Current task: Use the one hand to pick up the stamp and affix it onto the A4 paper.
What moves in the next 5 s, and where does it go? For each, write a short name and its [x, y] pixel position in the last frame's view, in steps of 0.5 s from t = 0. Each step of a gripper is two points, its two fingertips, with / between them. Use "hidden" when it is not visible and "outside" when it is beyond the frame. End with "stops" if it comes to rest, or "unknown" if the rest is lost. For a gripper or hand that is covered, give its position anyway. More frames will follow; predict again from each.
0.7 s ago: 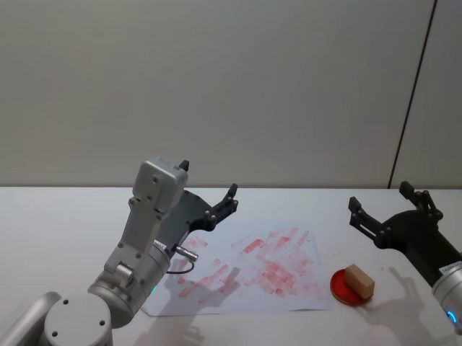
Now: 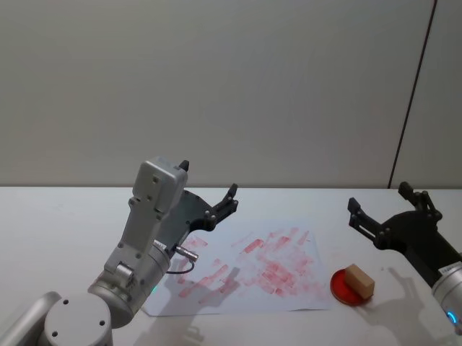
wooden stamp block: [359, 281] [359, 281] [359, 281] [359, 281] [359, 280] [360, 279] [351, 265] [327, 247] [310, 247] [301, 253] [298, 254]
robot's right gripper: [354, 204]/[401, 188] [341, 232]/[385, 211] [339, 262]/[379, 240] [340, 281]/[377, 258] [344, 285]/[368, 270] [356, 281]/[364, 276] [346, 264]/[354, 259] [323, 247]/[331, 242] [306, 248]/[313, 243] [297, 253]/[304, 248] [295, 257]/[302, 251]

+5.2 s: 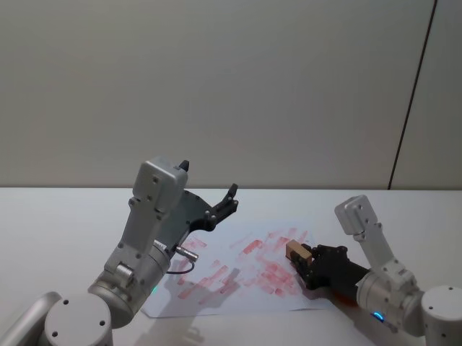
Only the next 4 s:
wooden stamp block: [298, 255] [308, 233] [331, 234] [348, 255] [353, 269] [357, 278] stops
robot's right gripper: [295, 257]/[302, 252] [303, 234]/[311, 229] [328, 235]/[336, 230] [344, 258]/[352, 252] [350, 273]/[358, 267] [353, 279]/[360, 274] [344, 282]/[362, 268] [336, 263]/[371, 239] unknown

